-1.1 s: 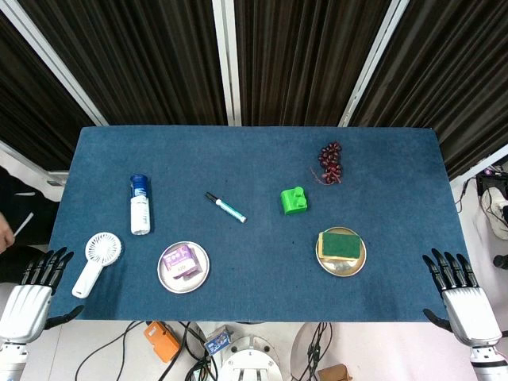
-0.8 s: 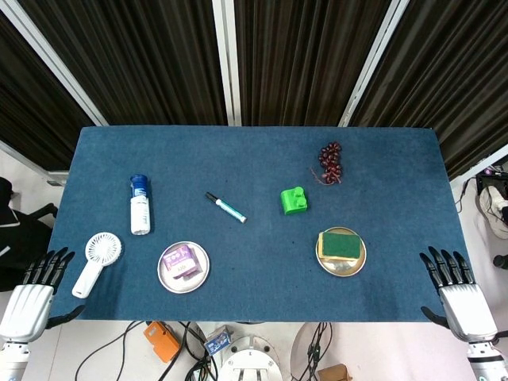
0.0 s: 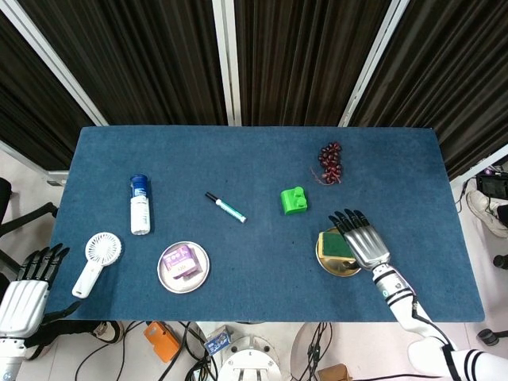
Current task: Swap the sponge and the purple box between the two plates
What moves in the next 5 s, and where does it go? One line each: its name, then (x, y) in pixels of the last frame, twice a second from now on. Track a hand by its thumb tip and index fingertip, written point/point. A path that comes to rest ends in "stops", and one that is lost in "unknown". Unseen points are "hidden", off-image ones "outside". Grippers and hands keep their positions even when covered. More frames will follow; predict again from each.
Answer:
green and yellow sponge: (340, 246) (342, 245) (317, 239) (261, 240) (254, 237) stops
purple box: (180, 262) (180, 262) (180, 262) (180, 262) (180, 262) (180, 262) (180, 262) (182, 262) (214, 267) (260, 278) (278, 283)
left robot hand: (80, 302)/(68, 248) (80, 303)/(68, 249) (79, 302)/(67, 248) (77, 302)/(64, 248) (82, 304)/(71, 250) (131, 295)/(124, 239) (174, 283)/(176, 233) (178, 283)/(185, 245) (210, 285)/(217, 249) (256, 295)/(266, 259) (274, 302)/(288, 261)
right robot hand: (344, 264)/(329, 217) (346, 260)/(337, 228) (321, 253)/(314, 221) (267, 253)/(256, 221) (266, 257)/(245, 213) (368, 271)/(362, 221) (412, 290)/(414, 237) (413, 290)/(414, 237) (413, 290)/(414, 237) (416, 289)/(417, 235) (418, 288)/(421, 234)

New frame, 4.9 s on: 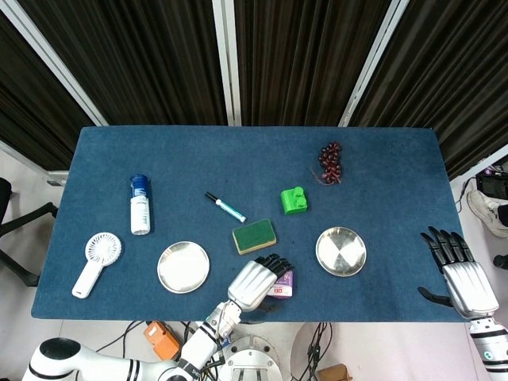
green and yellow sponge: (254, 237) (254, 237) (254, 237) (254, 237) (252, 242) (200, 258) (185, 260) stops
purple box: (278, 283) (278, 283) (278, 283) (278, 283) (278, 283) (278, 283) (278, 283) (278, 283) (278, 283) (289, 269) (318, 248)
teal and white marker: (226, 207) (226, 207) (226, 207) (227, 200) (237, 179) (240, 172) stops
left robot hand: (276, 308)/(292, 267) (260, 264)/(265, 224) (250, 257)/(254, 219) (246, 255)/(249, 221) (240, 260)/(246, 225) (187, 277)/(194, 242) (168, 286)/(177, 243) (150, 290)/(154, 244) (129, 293)/(130, 245) (125, 291)/(125, 244) (125, 289)/(124, 243)
right robot hand: (418, 287)/(421, 233) (419, 290)/(421, 236) (418, 293)/(419, 237) (419, 292)/(420, 237) (420, 292)/(421, 237) (416, 295)/(415, 240) (390, 296)/(385, 242) (330, 302)/(314, 251) (283, 304)/(265, 263) (287, 285)/(276, 252) (315, 263)/(307, 229)

